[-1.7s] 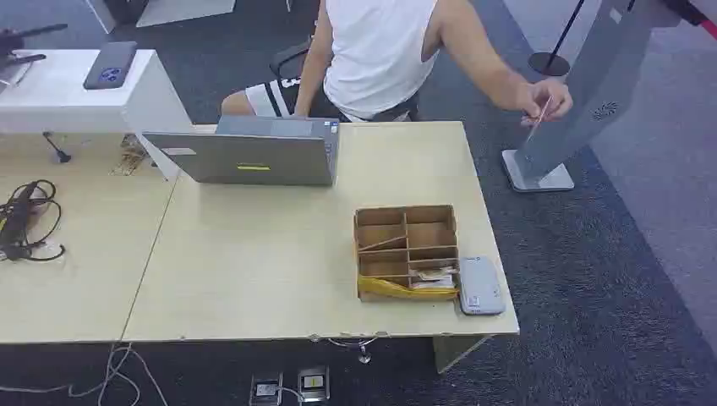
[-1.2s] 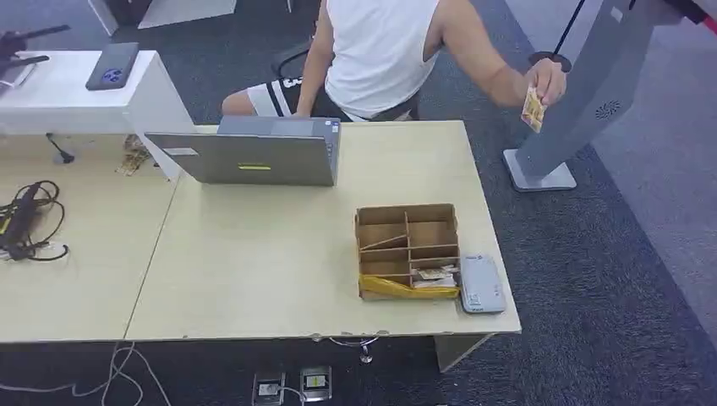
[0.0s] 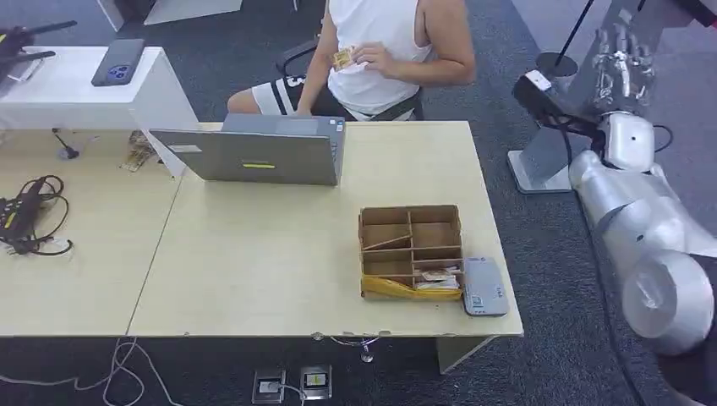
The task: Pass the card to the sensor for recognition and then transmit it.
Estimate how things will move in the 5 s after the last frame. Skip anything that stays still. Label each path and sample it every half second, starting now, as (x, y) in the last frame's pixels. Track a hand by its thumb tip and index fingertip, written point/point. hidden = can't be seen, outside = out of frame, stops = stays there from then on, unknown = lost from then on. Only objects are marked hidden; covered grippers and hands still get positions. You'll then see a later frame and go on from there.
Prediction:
yellow printed card: (345, 58) (350, 63) (354, 67) (456, 126) (441, 161) hidden (434, 150) (434, 153) (478, 154) (546, 190) (601, 228)
robot hand: (583, 90)/(600, 30) (534, 113)/(553, 42) (486, 136)/(505, 54) (455, 157)/(456, 79) (443, 174)/(435, 93) (440, 155)/(436, 124) (438, 150)/(435, 132) (438, 151)/(434, 133) (482, 157)/(482, 140) (552, 193)/(555, 178) (608, 231)/(613, 218)
human hand: (355, 57)/(353, 53) (361, 61)/(359, 56) (367, 65)/(365, 59) (451, 114)/(460, 117) (431, 148)/(440, 149) (431, 145)/(438, 148) (389, 120)/(390, 128) (361, 118)/(361, 128) (354, 119)/(357, 131) stops

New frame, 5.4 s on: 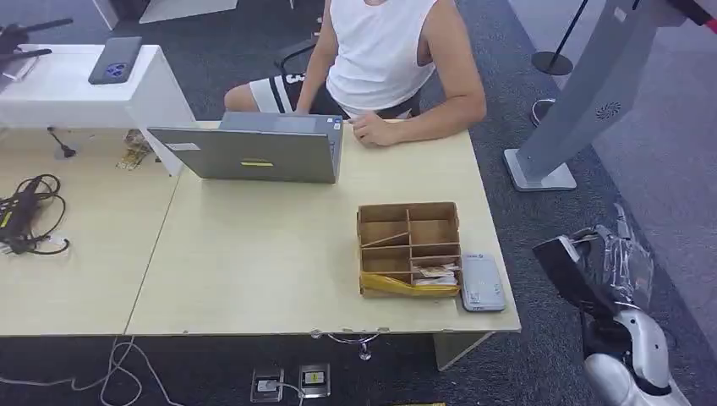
yellow printed card: (588, 238) (547, 251) (528, 266) (522, 267) (525, 261) (522, 259) (508, 261) (492, 264) (482, 265) (502, 235) (502, 186)
robot hand: (595, 241)/(598, 229) (553, 253)/(553, 239) (536, 268)/(538, 254) (529, 270)/(531, 255) (533, 264)/(537, 249) (530, 261)/(532, 247) (515, 263)/(516, 249) (499, 266)/(497, 252) (488, 267)/(487, 253) (511, 237)/(512, 222) (512, 187)/(513, 170)
human hand: (350, 121)/(356, 133) (350, 121)/(356, 133) (349, 122)/(356, 133) (348, 122)/(356, 133) (350, 122)/(357, 136) (393, 136)/(396, 145) (400, 142)/(402, 150) (398, 146)/(401, 153) (397, 149)/(401, 156) (402, 150)/(404, 158) (428, 146)/(432, 152)

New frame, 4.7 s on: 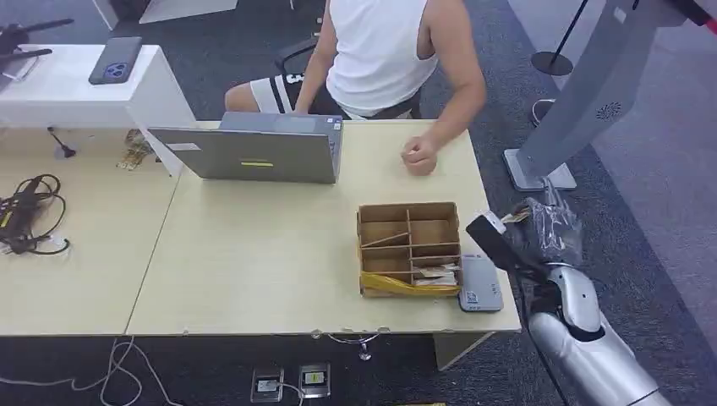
yellow printed card: (515, 215) (492, 167) (462, 140) (413, 151) (377, 164) stops
robot hand: (525, 216)/(528, 202) (502, 167)/(504, 149) (479, 150)/(484, 117) (458, 164)/(467, 111) (444, 181)/(449, 122) (428, 243)/(433, 171) (416, 291)/(422, 212) (425, 290)/(431, 218) (433, 290)/(441, 223) (437, 285)/(443, 232) (439, 279)/(445, 241)
human hand: (404, 150)/(406, 158) (444, 143)/(450, 148) (454, 139)/(462, 144) (416, 147)/(422, 155) (389, 155)/(393, 163) stops

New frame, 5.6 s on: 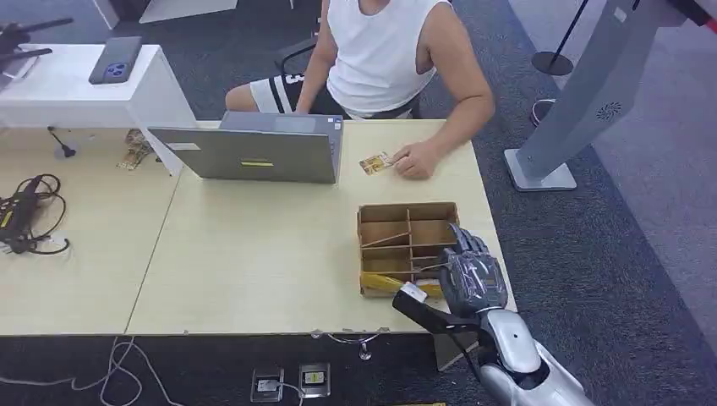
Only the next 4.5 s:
pale printed card: (434, 268) (436, 265) (461, 233) (484, 189) (486, 153) (471, 142) (456, 130) (448, 167) (442, 238) (437, 269)
robot hand: (443, 273)/(446, 252) (443, 269)/(447, 250) (471, 235)/(473, 219) (494, 190)/(496, 177) (502, 159)/(507, 136) (508, 154)/(524, 108) (513, 150)/(540, 81) outside outside outside
human hand: (390, 162)/(397, 167) (388, 163)/(398, 168) (404, 162)/(411, 167) (439, 162)/(447, 165) (467, 158)/(481, 159) (457, 144)/(469, 147) (447, 130)/(456, 135) (459, 155)/(458, 166) (460, 227)/(458, 237) (449, 259)/(460, 281)

